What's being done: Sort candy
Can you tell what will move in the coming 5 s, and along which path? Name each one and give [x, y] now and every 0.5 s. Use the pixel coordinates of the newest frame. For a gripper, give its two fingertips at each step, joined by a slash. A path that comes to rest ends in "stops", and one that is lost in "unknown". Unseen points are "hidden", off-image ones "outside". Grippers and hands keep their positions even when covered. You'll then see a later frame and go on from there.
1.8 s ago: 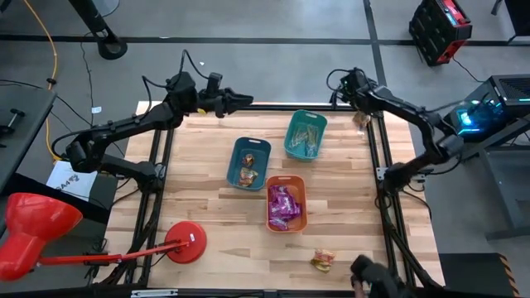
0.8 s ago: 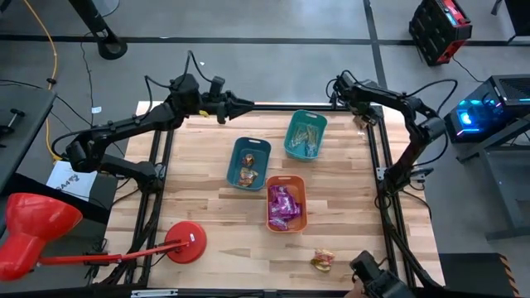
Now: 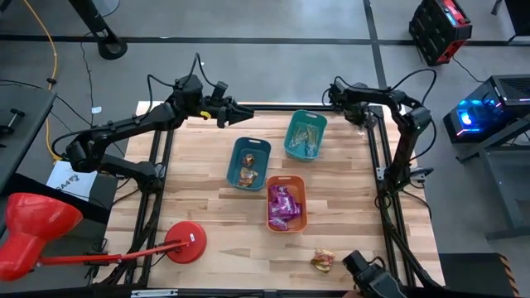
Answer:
gold and red wrapped candy: hidden hidden [280, 135] [251, 160] [242, 169] stops
teal green bin: [305, 135] [305, 135] [305, 135] [305, 135] [305, 135] [305, 135] [305, 135] [305, 135] [304, 136] [295, 139] [295, 139]
robot's left gripper: [253, 113]/[253, 116] [254, 109]/[253, 111] [250, 105]/[249, 109] [250, 106]/[249, 109] [249, 104]/[248, 107] [247, 99]/[246, 101] [245, 95]/[244, 97] [239, 86]/[239, 89] stops
robot's right gripper: [358, 123]/[359, 124] [343, 110]/[343, 110] [283, 138]/[283, 138] [252, 160]/[253, 160] [301, 125]/[309, 120] [354, 118]/[358, 119] [368, 128]/[368, 128] [367, 128]/[367, 128] [354, 135]/[354, 135] [352, 99]/[352, 99] [359, 123]/[359, 123]

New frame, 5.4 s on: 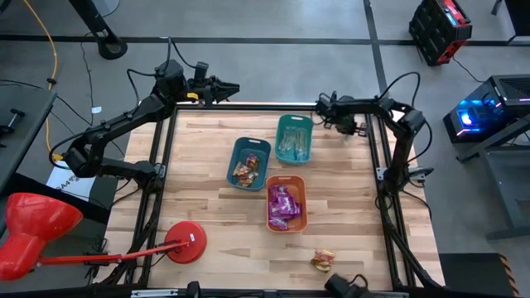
clear wrapped candy: [348, 134] [339, 147] [336, 151] [336, 150] [334, 148] hidden [291, 145] [290, 150] stops
teal green bin: [294, 139] [286, 147] stops
robot's left gripper: [239, 87]/[239, 89] [240, 90]/[239, 93] [240, 90]/[239, 93] [240, 90]/[239, 92] [241, 87]/[241, 88] [245, 87]/[243, 89] [247, 84]/[244, 88] [248, 86]/[245, 89] [251, 96]/[250, 99] stops
robot's right gripper: [349, 133]/[349, 133] [343, 147]/[343, 147] [340, 144]/[340, 144] [337, 143]/[345, 146] [335, 143]/[342, 146] [330, 135]/[331, 135] [295, 140]/[296, 140] [289, 164]/[293, 163] [325, 243]/[329, 238] [329, 262]/[332, 253] [320, 259]/[323, 249]

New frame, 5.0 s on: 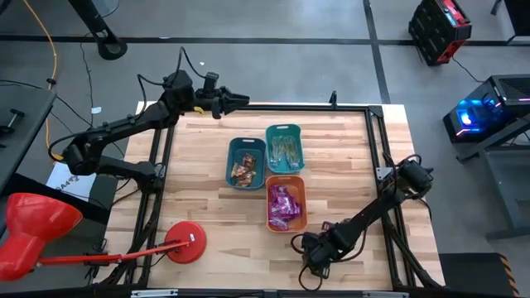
gold and red wrapped candy: hidden hidden [286, 176] [255, 168] [249, 167] stops
robot's left gripper: [249, 99]/[249, 102] [244, 92]/[243, 95] [238, 86]/[237, 89] [221, 96]/[218, 102] [217, 98]/[217, 106] [226, 119]/[225, 123] [220, 143]/[220, 143] [223, 153]/[223, 153] [220, 149]/[220, 149] [220, 150]/[220, 150] [215, 154]/[215, 154]
robot's right gripper: [320, 259]/[323, 249] [349, 228]/[349, 227] [294, 170]/[294, 170] [255, 159]/[255, 158] [255, 147]/[257, 139] [300, 123]/[301, 121] [301, 124]/[301, 124] [303, 143]/[303, 143] [298, 151]/[298, 151] [319, 154]/[319, 154] [321, 173]/[321, 173]

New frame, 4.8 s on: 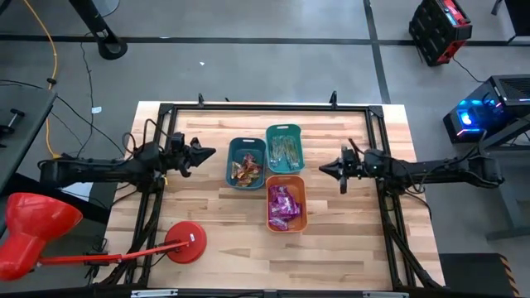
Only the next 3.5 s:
robot's left gripper: [216, 151]/[216, 151] [211, 158]/[211, 158] [209, 162]/[209, 162] stops
robot's right gripper: [319, 168]/[319, 168] [327, 178]/[327, 178] [334, 161]/[334, 161] stops

